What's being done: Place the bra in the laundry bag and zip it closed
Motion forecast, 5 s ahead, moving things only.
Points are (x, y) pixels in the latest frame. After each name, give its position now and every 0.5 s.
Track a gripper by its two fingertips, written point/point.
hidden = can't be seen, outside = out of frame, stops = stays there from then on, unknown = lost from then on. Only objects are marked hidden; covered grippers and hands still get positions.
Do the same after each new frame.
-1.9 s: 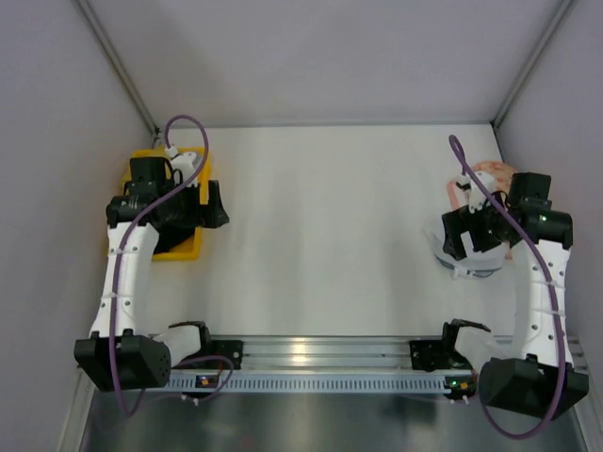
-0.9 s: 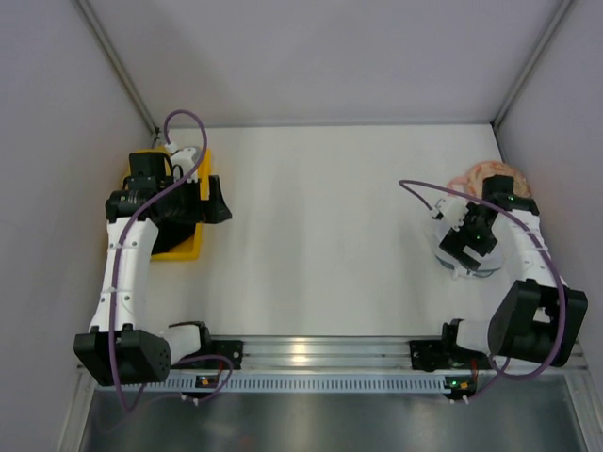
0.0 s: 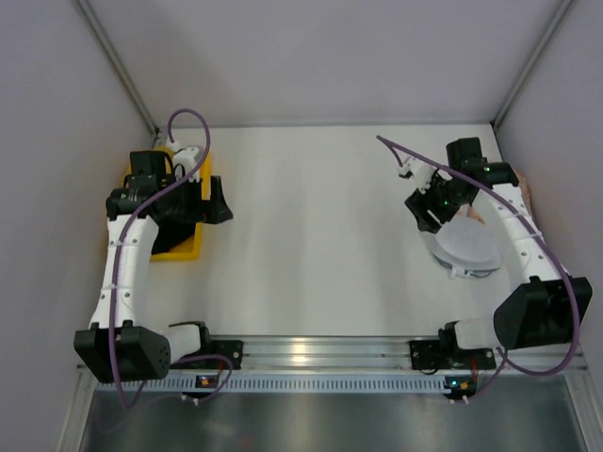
white mesh laundry bag: (464, 248) (461, 249) (441, 244) (393, 232) (350, 240) (340, 259) (339, 260) (339, 260) (336, 260) (332, 260) (325, 251)
robot's left gripper: (203, 213)/(231, 215) (205, 213)/(233, 215) (204, 213)/(232, 215) (206, 212)/(234, 216) (218, 210)/(241, 217) (218, 211)/(242, 215) (217, 214)/(240, 208) (213, 212)/(234, 202) (208, 211)/(229, 199) (203, 211)/(225, 198) (215, 226)/(235, 218)
robot's right gripper: (420, 228)/(433, 212) (448, 271)/(464, 241) (452, 227)/(453, 226) (406, 216)/(406, 216) (371, 218)/(371, 218) (370, 231)/(383, 229) (350, 228)/(365, 208) (312, 288)/(318, 270) (296, 293)/(303, 276) (295, 281)/(295, 280) (301, 217)/(301, 216)

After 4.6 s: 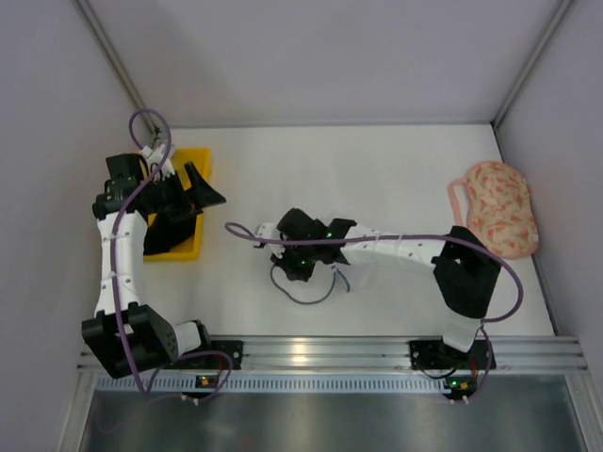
white mesh laundry bag: (328, 261) (324, 248) (320, 235) (320, 228) (332, 217) (353, 194) (358, 212) (359, 215) (359, 215) (359, 215) (356, 210)
robot's left gripper: (203, 210)/(224, 199) (231, 232)/(252, 226) (277, 245)/(294, 240) (296, 248)/(307, 243) (309, 213)/(309, 213) (306, 200)/(306, 200) (304, 199)/(304, 199) (285, 173)/(304, 171) (169, 190)/(197, 190) (169, 196)/(189, 197) (185, 193)/(197, 193)
robot's right gripper: (290, 276)/(290, 276) (316, 215)/(316, 214) (336, 216)/(336, 216) (339, 208)/(339, 208) (370, 189)/(370, 189) (396, 175)/(397, 176) (418, 180)/(426, 182) (401, 208)/(417, 203) (386, 231)/(407, 215) (380, 246)/(398, 232) (365, 247)/(381, 241)

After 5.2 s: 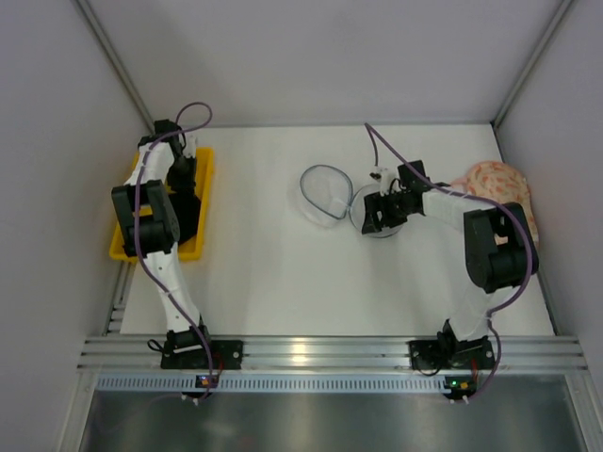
black bra: (172, 222) (179, 209) (214, 185) (271, 241) (307, 276) (302, 272) stops
robot's left gripper: (189, 196)/(194, 196) (181, 173)/(181, 173) (215, 157)/(215, 157) (296, 232)/(296, 232) (274, 240)/(274, 240) (252, 225)/(268, 236) (280, 264)/(278, 284) (288, 271)/(283, 286) (279, 291)/(279, 291) (289, 266)/(289, 266) (286, 276)/(281, 291)
robot's right gripper: (363, 232)/(379, 226) (368, 212)/(386, 202) (382, 205)/(400, 195) (396, 207)/(414, 198) (396, 225)/(412, 216) (394, 236)/(408, 227) (394, 238)/(408, 230) (394, 240)/(408, 232) (395, 242)/(409, 234) stops

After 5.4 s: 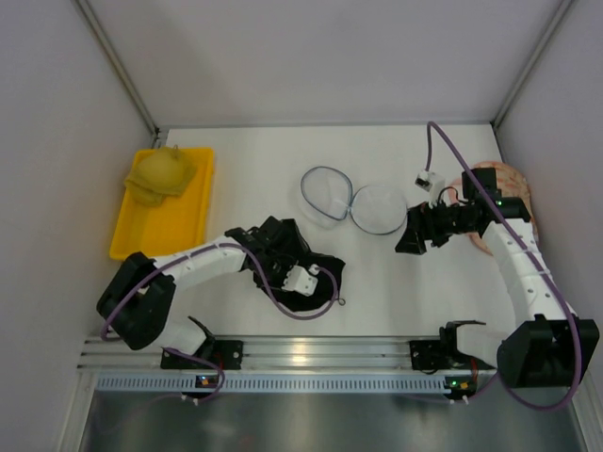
black bra: (300, 271) (301, 266) (298, 266) (298, 268) (298, 268) (298, 268) (298, 269) (297, 265) (303, 265) (310, 268) (313, 269)
robot's left gripper: (284, 287)/(284, 288) (293, 258)/(293, 258) (303, 251)/(303, 251) (300, 242)/(302, 253) (256, 214)/(270, 224) (248, 238)/(258, 237) (256, 246)/(262, 245) (260, 234)/(260, 234) (306, 256)/(306, 256) (322, 270)/(322, 270) (326, 270)/(326, 270)
robot's right gripper: (396, 249)/(413, 238) (396, 249)/(413, 238) (394, 248)/(411, 238) (386, 247)/(400, 242) (375, 266)/(387, 270) (355, 271)/(366, 274) (340, 281)/(349, 283) (330, 274)/(330, 274) (327, 266)/(327, 266) (333, 259)/(342, 265) (330, 257)/(343, 270)

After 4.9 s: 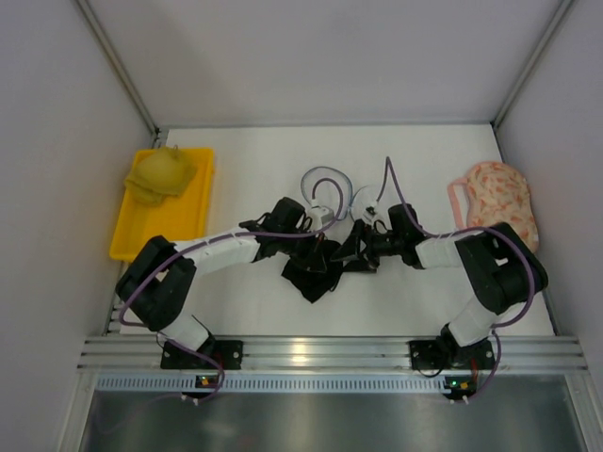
white mesh laundry bag: (351, 202) (351, 202) (351, 202) (351, 202) (351, 202) (349, 202) (341, 205) (333, 207) (337, 219) (331, 237) (334, 242)
black bra: (313, 269) (314, 269) (313, 268) (332, 236) (366, 186) (360, 170) (341, 188) (322, 205) (320, 218) (315, 233) (316, 235)
robot's left gripper: (326, 270)/(326, 270) (328, 271)/(328, 271) (323, 270)/(328, 273) (298, 182)/(318, 192) (302, 174)/(318, 177) (301, 182)/(313, 183) (306, 181)/(307, 181) (307, 185)/(307, 185) (311, 191)/(311, 191) (306, 220)/(306, 220) (304, 222)/(304, 222)
robot's right gripper: (332, 257)/(343, 268) (319, 254)/(330, 268) (319, 262)/(319, 262) (337, 240)/(338, 240) (374, 186)/(374, 186) (368, 165)/(368, 165) (336, 178)/(336, 178) (315, 213)/(315, 213) (314, 227)/(314, 226) (304, 239)/(305, 239) (316, 232)/(330, 216)

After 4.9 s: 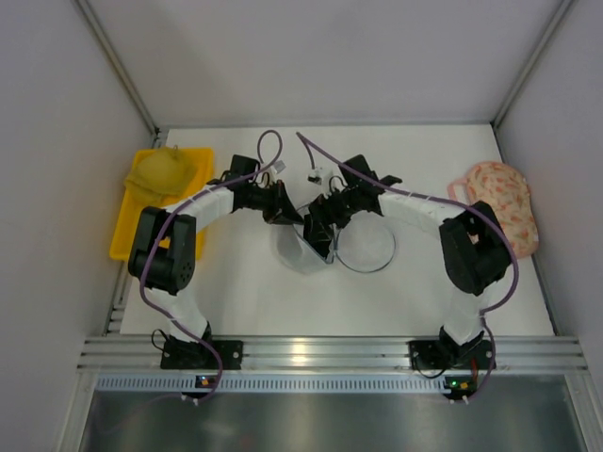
white mesh laundry bag: (334, 242) (334, 242) (334, 242) (330, 243) (352, 226) (341, 228) (325, 233) (323, 232) (325, 229) stops
black bra: (316, 235) (316, 235) (314, 236) (310, 238) (328, 227) (331, 229) (319, 231) (318, 228) (321, 224) (323, 220) (326, 220)
robot's left gripper: (304, 222)/(304, 222) (302, 221)/(302, 221) (299, 222)/(299, 222) (296, 226)/(296, 226) (310, 225)/(310, 225) (314, 221)/(326, 222) (321, 196)/(336, 190) (338, 206)/(353, 195) (341, 211)/(341, 211) (325, 223)/(325, 223) (322, 234)/(322, 234)
robot's right gripper: (312, 238)/(325, 223) (378, 218)/(396, 212) (383, 246)/(399, 246) (384, 240)/(384, 240) (401, 206)/(401, 206) (385, 203)/(386, 203) (367, 210)/(368, 209) (356, 212)/(356, 212) (338, 219)/(348, 207) (367, 203)/(384, 195) (355, 208)/(364, 208)

